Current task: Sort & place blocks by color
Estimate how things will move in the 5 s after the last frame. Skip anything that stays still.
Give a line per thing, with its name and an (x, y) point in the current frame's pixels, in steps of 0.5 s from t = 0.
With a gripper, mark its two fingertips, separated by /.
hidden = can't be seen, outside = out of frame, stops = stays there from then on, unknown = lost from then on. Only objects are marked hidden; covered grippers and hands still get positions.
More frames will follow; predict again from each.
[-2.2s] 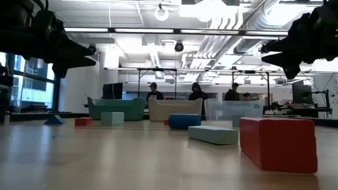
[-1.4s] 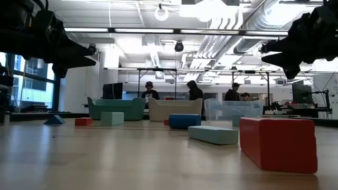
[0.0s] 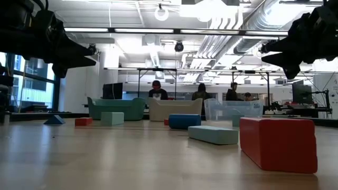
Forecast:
robot's left gripper: (93, 59)/(93, 54) (94, 59)/(93, 54) (93, 59)/(93, 54) (94, 59)/(93, 54) (94, 60)/(93, 54) (95, 54)/(95, 46) (95, 18)/(95, 9) (105, 38)/(110, 31) (111, 67)/(119, 61) (110, 93)/(118, 89) (110, 109)/(119, 107)

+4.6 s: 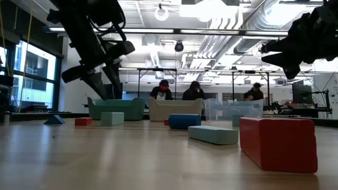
light green rectangular block: (112, 119) (112, 119) (112, 119) (112, 119) (114, 118) (116, 112) (133, 87) (150, 62) (151, 60) (152, 57) (152, 56)
robot's left gripper: (111, 96)/(120, 92) (108, 112)/(118, 110) (106, 123)/(115, 122) (111, 121)/(116, 121) (114, 121)/(115, 121) (116, 114)/(117, 114) (133, 89)/(135, 87) (152, 57)/(152, 55) (162, 38)/(162, 37) (156, 49)/(156, 48) (148, 60)/(148, 59)
robot's right gripper: (265, 51)/(262, 60) (265, 51)/(262, 60) (265, 51)/(262, 60) (265, 51)/(262, 60) (265, 51)/(262, 60) (265, 51)/(262, 60) (265, 51)/(262, 60) (265, 49)/(262, 60) (265, 14)/(260, 28) outside/(267, 1) outside/(234, 4)

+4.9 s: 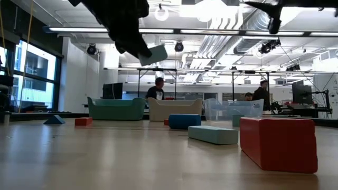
light green rectangular block: (153, 55) (151, 57) (150, 58) (150, 56) (150, 54) (153, 53) (156, 52) (159, 51) (161, 51) (161, 51) (170, 59)
robot's left gripper: (150, 58)/(150, 57) (146, 61)/(146, 60) (147, 60)/(146, 60) (147, 58)/(146, 58) (145, 60)/(145, 60) (149, 58)/(149, 58) (152, 58)/(152, 58) (158, 52)/(158, 52) (159, 52)/(159, 51) (160, 51)/(159, 50) (159, 51)/(159, 48)
robot's right gripper: outside/(242, 3) outside/(207, 14) (191, 20)/(194, 34) (179, 31)/(185, 51) (168, 43)/(175, 64) (163, 44)/(171, 64) (160, 41)/(170, 61) (160, 41)/(170, 61) (162, 45)/(166, 54) (162, 44)/(166, 54) (168, 53)/(173, 62)

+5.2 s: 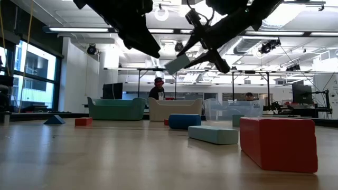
light green rectangular block: (177, 64) (201, 76) (220, 88) (229, 99) (232, 105) (235, 110) stops
robot's left gripper: (158, 54)/(160, 51) (155, 61)/(158, 58) (154, 62)/(158, 59) (160, 53)/(165, 49) (160, 53)/(165, 49) (157, 57)/(162, 54) (155, 61)/(161, 56) (156, 60)/(161, 56) (156, 56)/(160, 51) stops
robot's right gripper: (178, 58)/(183, 65) (204, 72)/(208, 76) (221, 83)/(225, 85) (228, 100)/(232, 101) (232, 108)/(236, 108) (229, 105)/(237, 105) (229, 91)/(236, 93) (230, 82)/(237, 86) (238, 64)/(245, 71) (269, 43)/(271, 57) (332, 15)/(302, 40)

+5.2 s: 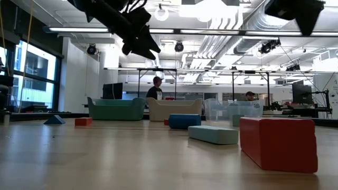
flat red block: hidden hidden hidden hidden hidden hidden (222, 63) (209, 62) (186, 61) (173, 59) (162, 54)
robot's left gripper: (156, 56)/(160, 52) (156, 56)/(160, 51) (153, 60)/(157, 55) (153, 60)/(158, 55) (153, 60)/(157, 55) (150, 64)/(154, 59) (152, 62)/(156, 53) (151, 60)/(157, 49) (152, 60)/(158, 48) (154, 56)/(160, 43) (156, 54)/(162, 41)
robot's right gripper: outside/(309, 34) outside outside outside outside outside (279, 80)/(273, 80) (208, 65)/(211, 66) (195, 66)/(196, 66) (181, 65)/(182, 65) (169, 61)/(170, 60)

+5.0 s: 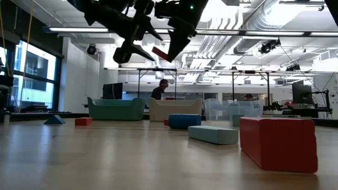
flat red block: (162, 54) (157, 49) (157, 50) (157, 50) (153, 61) (133, 75) (125, 89) (118, 100) (117, 103) (120, 108) (121, 108)
robot's left gripper: (156, 54)/(162, 41) (157, 52)/(161, 44) (159, 48)/(159, 47) (160, 47)/(160, 47) (154, 57)/(154, 57) (134, 73)/(134, 73) (124, 91)/(124, 91) (122, 102)/(122, 102) (120, 103)/(121, 103) (119, 103)/(123, 102) (122, 99)/(127, 98)
robot's right gripper: (169, 61)/(170, 60) (165, 56)/(167, 55) (165, 56)/(167, 55) (165, 57)/(168, 56) (172, 63)/(176, 61) (170, 65)/(175, 63) (166, 63)/(174, 62) (166, 63)/(174, 62) (167, 65)/(175, 67) (173, 65)/(184, 72) (191, 62)/(201, 71)

